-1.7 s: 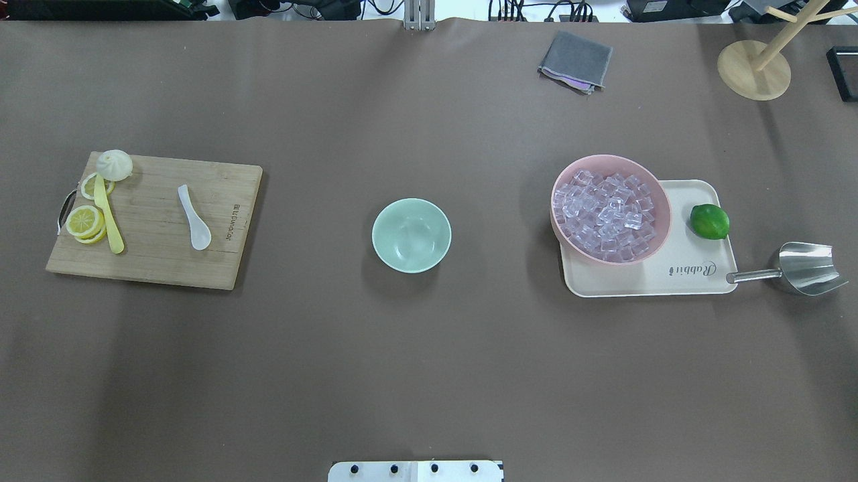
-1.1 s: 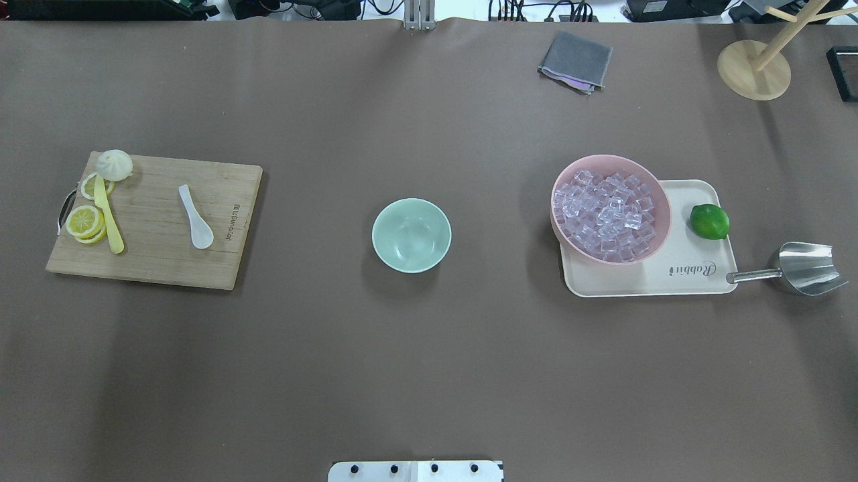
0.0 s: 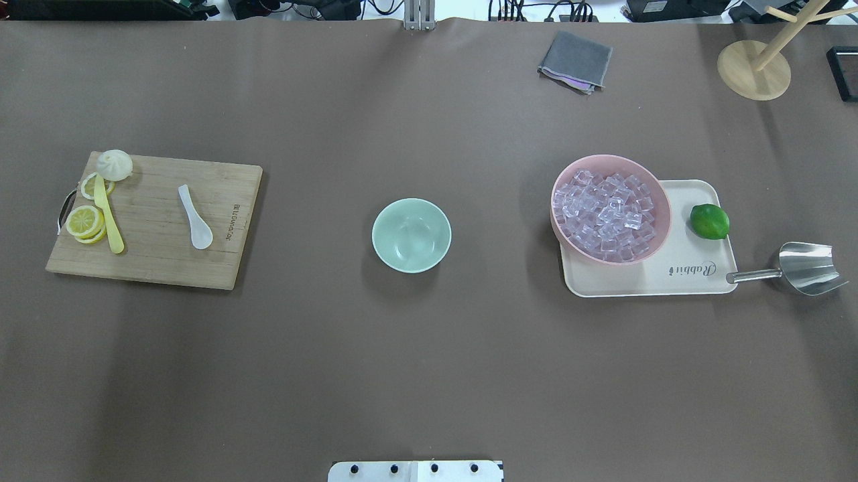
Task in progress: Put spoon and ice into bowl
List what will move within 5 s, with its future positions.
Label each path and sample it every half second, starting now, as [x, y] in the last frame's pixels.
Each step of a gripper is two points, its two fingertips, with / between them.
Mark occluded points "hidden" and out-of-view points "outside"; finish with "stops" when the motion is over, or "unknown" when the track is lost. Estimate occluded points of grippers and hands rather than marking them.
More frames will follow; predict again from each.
clear ice cube: [603, 214] [603, 214] [603, 214] [603, 214] [603, 214] [603, 214] [603, 214] [603, 214] [603, 214] [596, 207] [565, 194]
robot's left gripper: outside outside outside outside outside/[10, 155] [76, 171]/[123, 154] [112, 174]/[160, 157] [113, 175]/[161, 159] [113, 175]/[161, 159] [110, 176]/[158, 160] [124, 188]/[172, 172]
robot's right gripper: outside outside outside outside [789, 158]/[839, 166] [674, 161]/[724, 177] [616, 182]/[661, 199] [594, 200]/[630, 212] [595, 209]/[627, 219] [600, 211]/[613, 215] [546, 186]/[558, 191]

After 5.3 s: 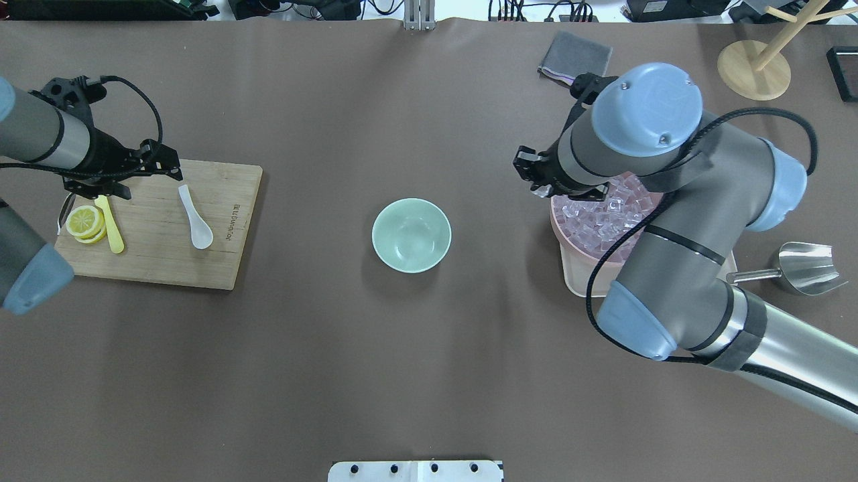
white ceramic spoon: [197, 220] [197, 220] [197, 220] [197, 220] [210, 208] [224, 196] [254, 187] [363, 192] [406, 220] [413, 223] [414, 224]
clear ice cube: [542, 189] hidden hidden hidden hidden hidden [406, 250] stops
wooden cutting board: [157, 220] [157, 220] [157, 220] [157, 220] [164, 217] [172, 215] stops
yellow plastic knife: [107, 216] [107, 216] [107, 216] [107, 216] [115, 213] [122, 211] stops
lemon slices: [86, 224] [86, 224] [86, 224] [86, 224] [93, 221] [101, 219] stops
robot's left gripper: [142, 203]/[190, 187] [160, 225]/[206, 211] [165, 233]/[208, 222] [174, 232]/[211, 222] [189, 226]/[207, 222] [200, 218]/[205, 217] [255, 186]/[261, 184] [371, 193]/[376, 192] [403, 209]/[412, 207] [361, 189]/[408, 182] [188, 133]/[240, 138]
robot's right gripper: [496, 189]/[508, 194] [427, 204]/[438, 210] [409, 214]/[420, 220] [400, 210]/[414, 219] [380, 197]/[425, 225] [381, 197]/[426, 226] [448, 186]/[496, 215] [598, 153]/[649, 180] [694, 159]/[748, 179] [712, 155]/[766, 176] [769, 166]/[827, 177]

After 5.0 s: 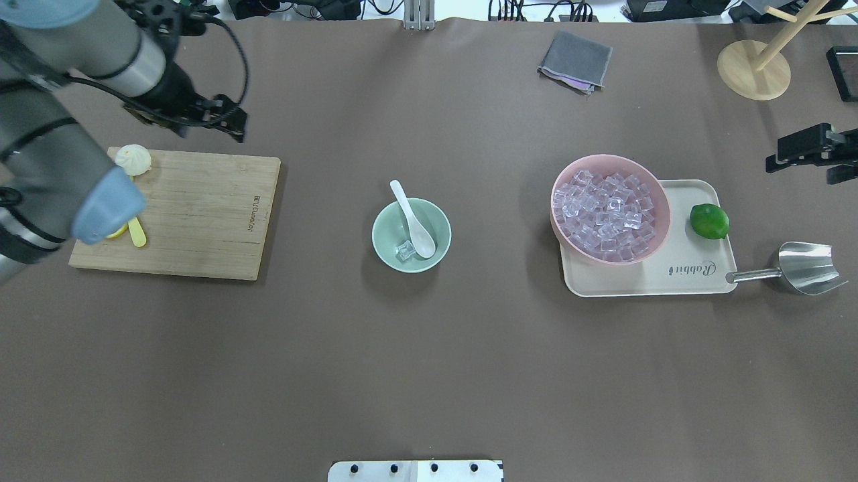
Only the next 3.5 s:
robot's left gripper: [188, 133]/[240, 138] outside/[18, 125] outside outside outside outside stops
robot's right gripper: [769, 166]/[827, 177] [830, 171]/outside outside outside outside outside stops

